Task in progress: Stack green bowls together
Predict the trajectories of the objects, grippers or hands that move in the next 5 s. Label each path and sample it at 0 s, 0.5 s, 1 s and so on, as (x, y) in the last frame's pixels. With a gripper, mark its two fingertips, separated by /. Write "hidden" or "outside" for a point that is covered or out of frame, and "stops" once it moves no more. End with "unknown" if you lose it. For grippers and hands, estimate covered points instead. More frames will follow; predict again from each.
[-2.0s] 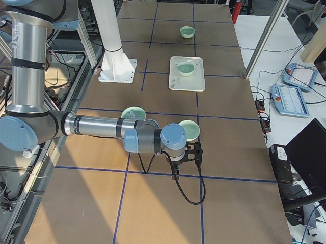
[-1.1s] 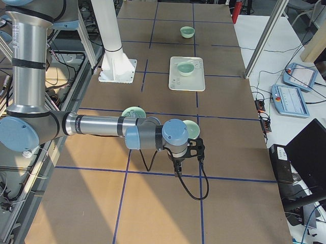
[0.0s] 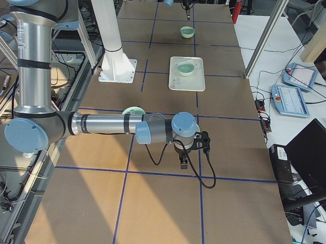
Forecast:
light green bowl: (187, 32) (187, 32) (187, 32) (187, 32) (189, 29) (193, 25) (195, 24) (197, 24) (197, 31) (195, 42) (192, 49)
robot's left gripper: (188, 17)/(188, 21) (186, 25)/(187, 29) (187, 29)/(187, 32) (187, 31)/(187, 31) (186, 27)/(186, 27) (191, 23)/(191, 24) (192, 23)/(192, 23) (193, 23)/(194, 23) (196, 27)/(196, 27) (191, 41)/(192, 41) (186, 52)/(186, 52)
robot's right gripper: (182, 147)/(183, 164) (184, 145)/(185, 163) (186, 143)/(186, 161) (191, 134)/(191, 150) (193, 119)/(192, 134) (189, 128)/(189, 142) (187, 133)/(187, 146) (187, 139)/(187, 142) (189, 133)/(189, 134) (193, 123)/(193, 124) (196, 113)/(196, 114)

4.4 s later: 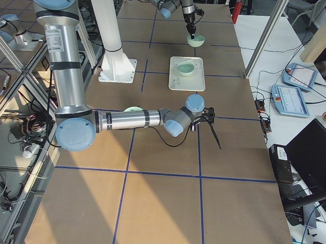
light green bowl: (196, 41) (192, 48) (189, 55) (187, 61) (186, 65) stops
robot's left gripper: (192, 39)/(192, 39) (186, 51)/(187, 51) (185, 56)/(185, 56) (184, 58)/(184, 59) (183, 57)/(185, 60) (185, 49)/(187, 54) (192, 37)/(194, 42) (197, 28)/(197, 33) (200, 22)/(200, 28) stops
robot's right gripper: (192, 125)/(192, 125) (196, 114)/(196, 115) (198, 109)/(198, 109) (198, 108)/(198, 109) (198, 108)/(198, 109) (199, 100)/(199, 101) (196, 83)/(196, 83) (188, 69)/(188, 70) (184, 66)/(184, 66) stops

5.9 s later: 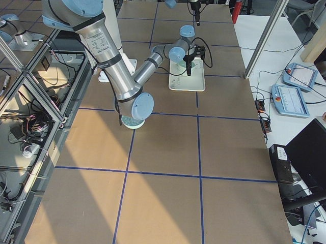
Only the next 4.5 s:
robot's left gripper: (199, 20)/(198, 26) (199, 9)/(198, 15) (196, 1)/(193, 6) outside/(188, 3) outside/(182, 2) outside/(181, 0) stops
robot's right gripper: (189, 66)/(189, 76) (190, 80)/(192, 91) (190, 109)/(194, 122) (182, 145)/(186, 162) (181, 154)/(184, 171) (183, 157)/(186, 175) stops

